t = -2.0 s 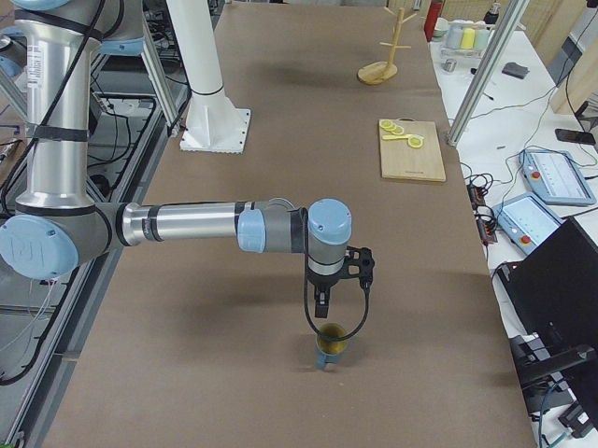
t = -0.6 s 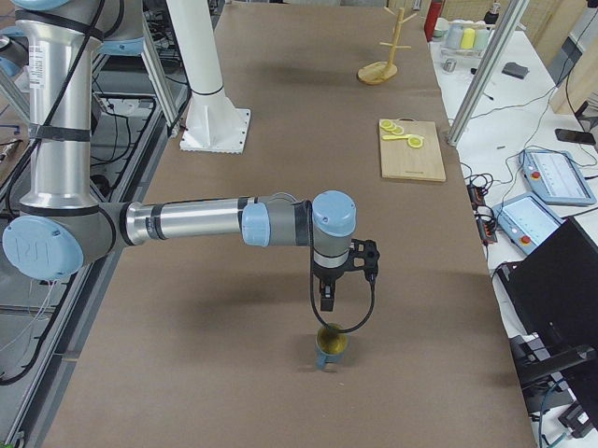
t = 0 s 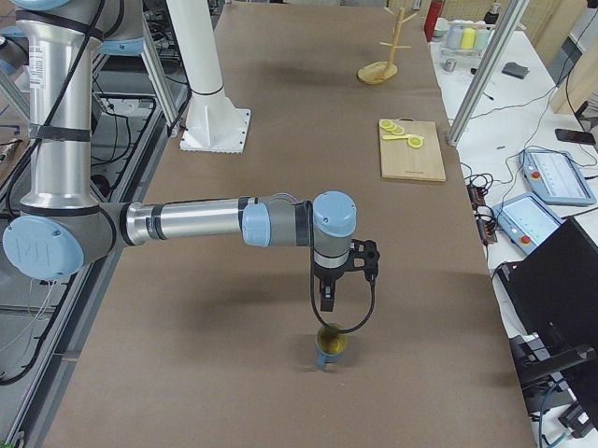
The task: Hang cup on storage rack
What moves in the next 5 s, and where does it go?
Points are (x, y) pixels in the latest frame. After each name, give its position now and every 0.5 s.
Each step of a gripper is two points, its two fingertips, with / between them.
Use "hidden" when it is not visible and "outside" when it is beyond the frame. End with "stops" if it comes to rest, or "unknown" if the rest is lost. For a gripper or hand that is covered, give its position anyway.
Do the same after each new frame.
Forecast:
robot's right gripper: (326, 274)/(326, 306) (332, 268)/(334, 300) (337, 259)/(340, 290) (329, 279)/(339, 310) (343, 318)/(362, 350) (348, 335)/(368, 366) (342, 337)/(362, 367) (338, 337)/(356, 365) (338, 345)/(345, 354) (348, 338)/(349, 339) (377, 281)/(377, 282)

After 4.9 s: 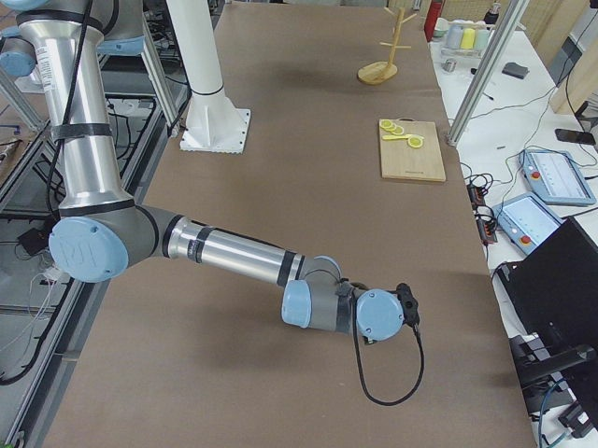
blue cup with yellow interior: hidden hidden hidden (358, 145) (321, 128) (321, 123) (325, 123) (330, 123) stops
robot's left gripper: outside outside outside outside outside outside outside outside outside outside/(355, 3) (351, 18)/(345, 22)
robot's right gripper: (371, 294)/(371, 295) (399, 220)/(399, 222) (376, 160)/(375, 161) (334, 131)/(334, 132) (317, 131)/(316, 132) (316, 126)/(315, 127) (320, 124)/(319, 125) (324, 125)/(323, 126) (338, 111)/(324, 117) (361, 104)/(339, 113) (377, 131)/(356, 143)

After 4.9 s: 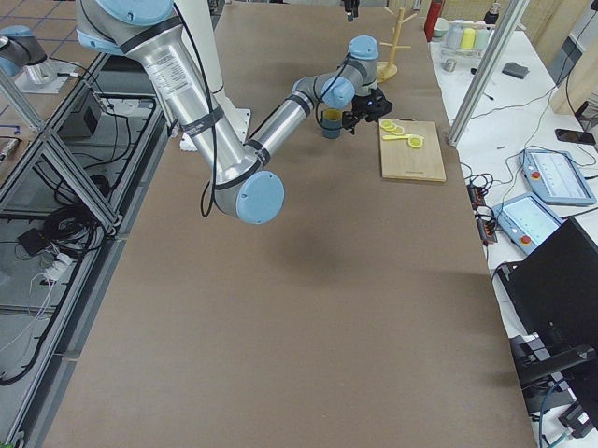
blue cup with yellow interior: (331, 123) (331, 123) (331, 123) (331, 123) (331, 123) (331, 123) (331, 123) (333, 120) (336, 113) (340, 107) (341, 99)
robot's left gripper: (352, 14)/(347, 19) (346, 43)/(336, 48) (339, 74)/(326, 81) (325, 93)/(311, 100) (316, 104)/(302, 112) (322, 102)/(308, 110) (328, 103)/(316, 111) (329, 109)/(319, 115) (326, 113)/(322, 115) (332, 104)/(329, 105) (329, 82)/(326, 82)
robot's right gripper: (375, 126)/(354, 137) (383, 160)/(369, 177) (401, 207)/(401, 229) (405, 234)/(415, 260) (396, 248)/(406, 276) (387, 255)/(396, 285) (387, 256)/(396, 286) (389, 254)/(398, 285) (390, 253)/(399, 284) (392, 249)/(402, 279) (391, 244)/(402, 275)

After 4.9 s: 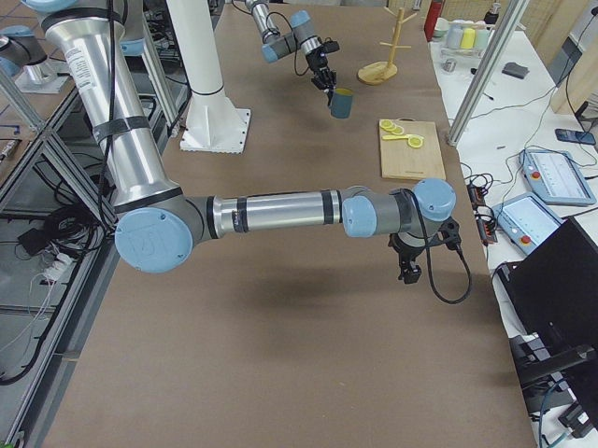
blue cup with yellow interior: (341, 104) (341, 79) (340, 55) (348, 40) (365, 37) (374, 39) (381, 42) (388, 45) (392, 37) (395, 30) (395, 29)
robot's left gripper: (330, 85)/(328, 86) (323, 68)/(320, 67) (323, 50)/(321, 48) (334, 39)/(333, 36) (352, 39)/(351, 35) (366, 40)/(367, 36) (371, 44)/(371, 41) (374, 42)/(375, 38) (379, 29)/(381, 24) stops
robot's right gripper: (392, 245)/(402, 276) (389, 241)/(399, 271) (385, 239)/(396, 269) (386, 236)/(398, 266) (387, 233)/(398, 263) (385, 228)/(396, 258) (385, 226)/(395, 256) (385, 227)/(396, 256) (387, 225)/(398, 254) stops

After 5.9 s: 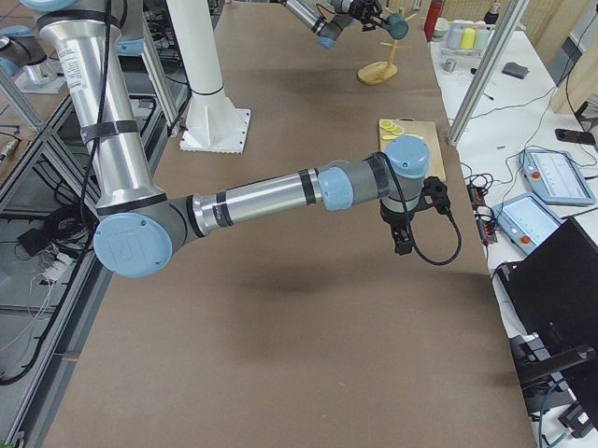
robot's left gripper: (382, 22)/(384, 17) (382, 22)/(384, 17) (383, 19)/(385, 14) (383, 19)/(385, 15) (384, 20)/(386, 15) (382, 24)/(389, 9) (384, 15)/outside outside outside outside outside

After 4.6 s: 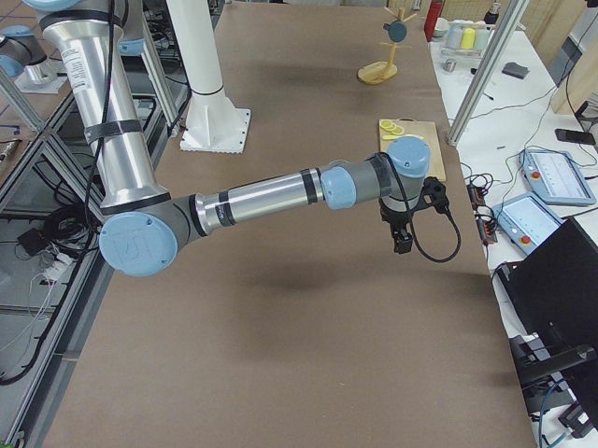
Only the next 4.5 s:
robot's right gripper: (387, 221)/(398, 250) (386, 225)/(397, 253) (381, 236)/(391, 265) (367, 256)/(372, 288) (345, 283)/(344, 317) (333, 290)/(326, 324) (337, 297)/(330, 331) (339, 291)/(333, 325) (343, 281)/(339, 314) (345, 278)/(341, 311)

